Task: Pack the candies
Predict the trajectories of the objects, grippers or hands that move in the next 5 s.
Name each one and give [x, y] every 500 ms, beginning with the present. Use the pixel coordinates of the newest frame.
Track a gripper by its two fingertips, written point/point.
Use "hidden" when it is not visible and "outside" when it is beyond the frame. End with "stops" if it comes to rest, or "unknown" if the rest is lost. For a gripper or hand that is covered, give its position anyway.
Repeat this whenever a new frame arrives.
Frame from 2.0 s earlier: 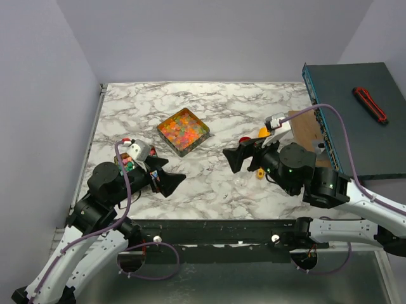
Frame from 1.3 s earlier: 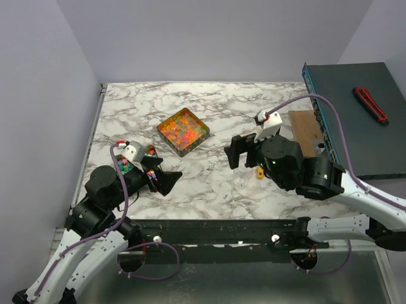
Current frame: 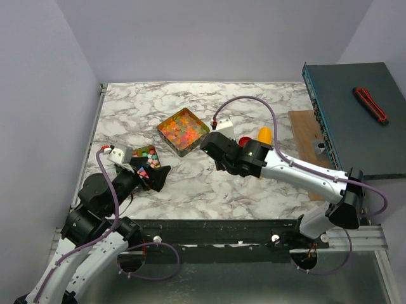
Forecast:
clear plastic jar: [240, 179] [240, 179] [240, 179] [240, 179] [240, 179] [239, 179] [230, 182] [219, 188] [215, 190] stops
robot's right gripper: [220, 159]/[227, 157] [232, 164]/[239, 163] [236, 167]/[242, 166] [235, 167]/[239, 166] [235, 167]/[236, 167] [234, 167]/[234, 167] [221, 176]/[221, 176] [213, 186]/[213, 186] [208, 188]/[208, 188] [205, 190]/[206, 189] [202, 183]/[208, 181]

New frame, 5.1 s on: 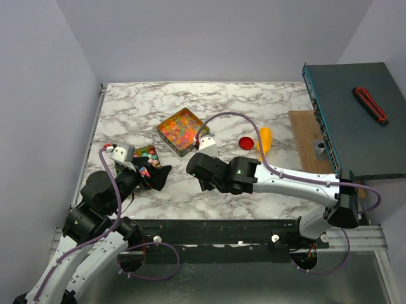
square tin of orange gummy candies: [183, 132] [183, 132] [183, 132] [183, 132] [183, 132] [183, 128] [183, 125] [194, 128] [211, 131] [215, 132] [217, 132]
robot's right gripper: [201, 180]/[208, 177] [198, 153]/[205, 150] [196, 129]/[205, 126] [199, 126]/[209, 123] [201, 126]/[209, 124] [202, 125]/[207, 123] [204, 126]/[204, 126] [215, 132]/[215, 132] [232, 136]/[232, 136] [236, 137]/[238, 137] [238, 126]/[243, 126]

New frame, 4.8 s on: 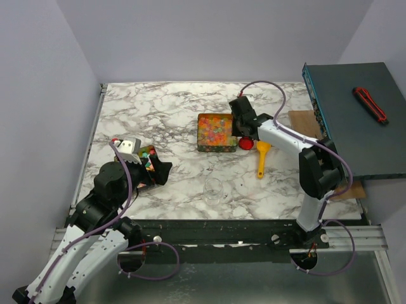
square tin of multicoloured star candies: [139, 169] [139, 169] [139, 169] [141, 168] [143, 167] [149, 160] [166, 139] [168, 137] [171, 136] stops
robot's left gripper: [149, 159]/[171, 162] [152, 166]/[173, 164] [150, 170]/[166, 165] [153, 170]/[163, 166] [160, 167]/[163, 166] [170, 155]/[170, 155] [184, 132]/[184, 132] [188, 131]/[188, 131] [191, 133]/[191, 133] [190, 134]/[193, 133] [186, 135]/[193, 133]
robot's right gripper: [235, 131]/[240, 132] [242, 131]/[246, 131] [241, 137]/[245, 137] [236, 146]/[239, 146] [235, 150]/[238, 150] [236, 151]/[239, 150] [237, 150]/[240, 150] [238, 150]/[241, 150] [239, 152]/[243, 152] [239, 153]/[243, 153] [242, 152]/[249, 152]

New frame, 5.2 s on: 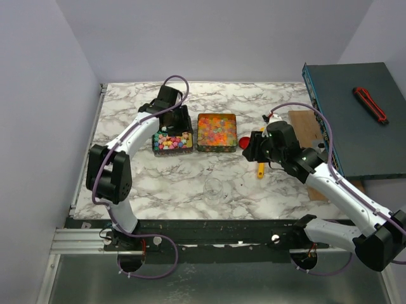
yellow plastic scoop: [263, 149] [263, 149] [263, 149] [263, 149] [263, 150] [262, 150] [261, 148] [257, 140] [236, 143] [209, 170] [201, 188]
robot's left gripper: [183, 134]/[192, 132] [173, 140]/[188, 138] [167, 156]/[186, 156] [164, 159]/[183, 161] [162, 157]/[181, 160] [161, 157]/[180, 160] [161, 157]/[180, 160] [160, 157]/[180, 160] [163, 156]/[181, 161] [169, 159]/[185, 165] [169, 172]/[184, 177]
robot's right gripper: [244, 152]/[253, 152] [247, 155]/[261, 156] [250, 159]/[268, 161] [252, 158]/[268, 161] [256, 159]/[267, 161] [259, 160]/[263, 161] [259, 160]/[263, 161] [258, 151]/[261, 152] [239, 154]/[242, 153] [216, 185]/[219, 181] [214, 198]/[216, 194]

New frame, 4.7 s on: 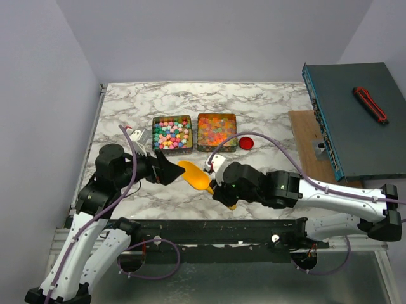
yellow plastic scoop: [203, 182] [199, 193] [197, 195] [195, 198] [196, 199] [200, 199] stops
robot's left gripper: [169, 163]/[185, 169] [170, 178]/[183, 183] [173, 186]/[180, 189] [176, 189]/[177, 190] [178, 191]/[178, 191] stops
robot's right gripper: [214, 194]/[217, 191] [214, 201]/[215, 197] [214, 203]/[215, 198] [213, 205]/[214, 200] [214, 206]/[215, 199] [213, 209]/[217, 192] [214, 210]/[217, 187] [210, 212]/[212, 192] [208, 205]/[210, 193] [206, 205]/[207, 194] [206, 202]/[207, 196]

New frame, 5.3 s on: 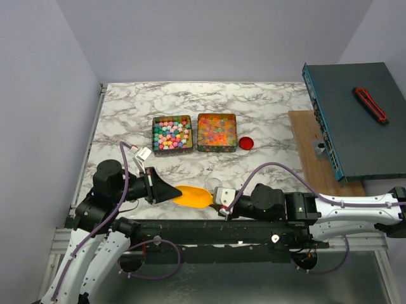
yellow plastic scoop: [202, 199] [202, 196] [200, 183] [205, 154] [215, 144] [225, 134] [225, 132] [223, 132] [221, 132] [218, 130] [215, 129]
robot's left gripper: [181, 191]/[181, 191] [180, 189]/[184, 189] [170, 174]/[183, 176] [160, 163]/[179, 163] stops
robot's right gripper: [208, 202]/[208, 197] [208, 198]/[209, 193] [207, 186]/[209, 181] [215, 153]/[218, 149] [227, 136]/[229, 133] [232, 137]/[235, 134] [235, 142]/[238, 139] [235, 143]/[238, 140] [235, 143]/[237, 140] [231, 141]/[233, 138] [226, 138]/[229, 135]

